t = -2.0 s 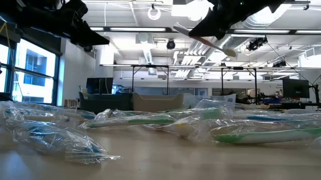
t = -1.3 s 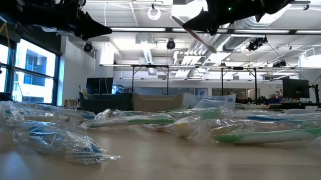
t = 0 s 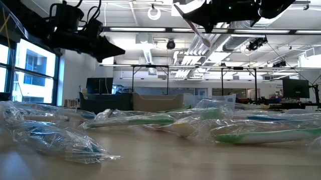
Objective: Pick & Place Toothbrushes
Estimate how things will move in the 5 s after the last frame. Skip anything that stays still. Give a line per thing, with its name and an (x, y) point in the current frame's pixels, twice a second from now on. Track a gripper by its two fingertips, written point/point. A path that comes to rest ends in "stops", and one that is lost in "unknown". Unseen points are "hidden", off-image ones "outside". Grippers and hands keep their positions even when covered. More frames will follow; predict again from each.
pink and white wrapped toothbrush: (192, 26) (179, 28) (173, 30) (172, 28) (172, 29) (172, 31) (172, 32) (172, 32) (169, 36) (166, 40) (155, 49)
robot's left gripper: (126, 51)/(126, 51) (131, 46)/(131, 45) (138, 37)/(138, 35) (155, 33)/(155, 29) (166, 33)/(166, 29) (172, 31)/(172, 27) (172, 31)/(172, 27) (172, 29)/(172, 29) (172, 30)/(172, 29) (171, 35)/(171, 35) (149, 50)/(150, 50)
robot's right gripper: (183, 16)/(183, 17) (171, 17)/(171, 18) (168, 19)/(169, 20) (166, 15)/(166, 16) (165, 19)/(165, 19) (165, 20)/(165, 21) (165, 21)/(165, 21) (165, 21)/(165, 21) (165, 19)/(165, 21) (169, 20)/(172, 25) (186, 39)/(190, 41)

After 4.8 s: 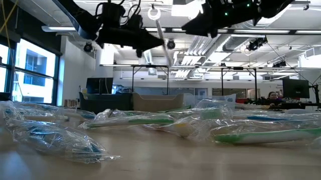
pink and white wrapped toothbrush: (164, 43) (143, 58) (122, 72) (105, 86) hidden hidden hidden hidden hidden hidden hidden
robot's left gripper: (163, 43)/(163, 43) (129, 62)/(129, 62) (110, 70)/(110, 70) (106, 87)/(106, 87) (104, 95)/(105, 96) (106, 94)/(109, 96) (112, 95)/(114, 96) (124, 93)/(124, 93) (135, 89)/(135, 89) (130, 77)/(130, 77) (123, 56)/(123, 56)
robot's right gripper: (182, 30)/(186, 34) (188, 46)/(191, 48) (188, 47)/(191, 49) stops

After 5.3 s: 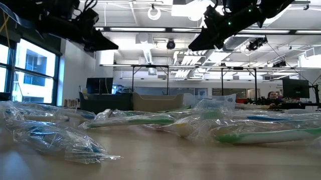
robot's right gripper: (189, 48)/(192, 50) (189, 50)/(192, 52) (189, 49)/(191, 52) (191, 52)/(193, 56) (193, 55)/(195, 59) (195, 57)/(196, 60) (217, 74)/(217, 76) (242, 86)/(239, 87) (252, 109)/(246, 107) (260, 119)/(252, 116) (255, 119)/(254, 119)

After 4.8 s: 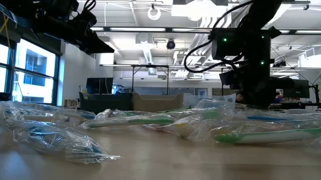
green and white wrapped toothbrush: hidden (257, 107) (229, 64) (209, 46) (199, 54) (198, 61) (201, 77) (207, 88) (212, 92) (211, 95) (209, 98)
robot's right gripper: (258, 120)/(254, 119) (247, 108)/(247, 108) (215, 52)/(216, 52) (201, 39)/(201, 39) (190, 48)/(191, 48) (192, 56)/(192, 56) (192, 71)/(192, 70) (204, 87)/(204, 87) (206, 91)/(206, 91) (206, 93)/(206, 93) (202, 92)/(205, 90)

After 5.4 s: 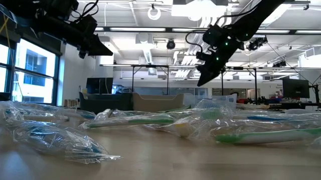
robot's right gripper: (198, 86)/(201, 85) (193, 80)/(193, 80) (190, 78)/(191, 78) (187, 77)/(187, 76) (181, 77)/(182, 77) (184, 72)/(184, 72) (198, 81)/(198, 81) (219, 72)/(219, 72) (218, 71)/(218, 71) (218, 71)/(218, 71) (223, 74)/(223, 74)

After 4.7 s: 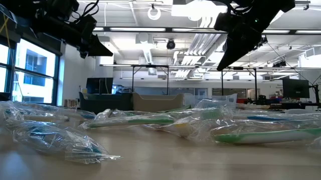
robot's right gripper: (218, 71)/(218, 71) (224, 74)/(223, 74) (225, 75)/(224, 75) (227, 76)/(226, 76) (227, 76)/(226, 76) (227, 76)/(226, 76) (236, 81)/(234, 81) (252, 100)/(249, 99) (269, 115)/(264, 114) (267, 117)/(263, 115) (264, 116)/(262, 116)

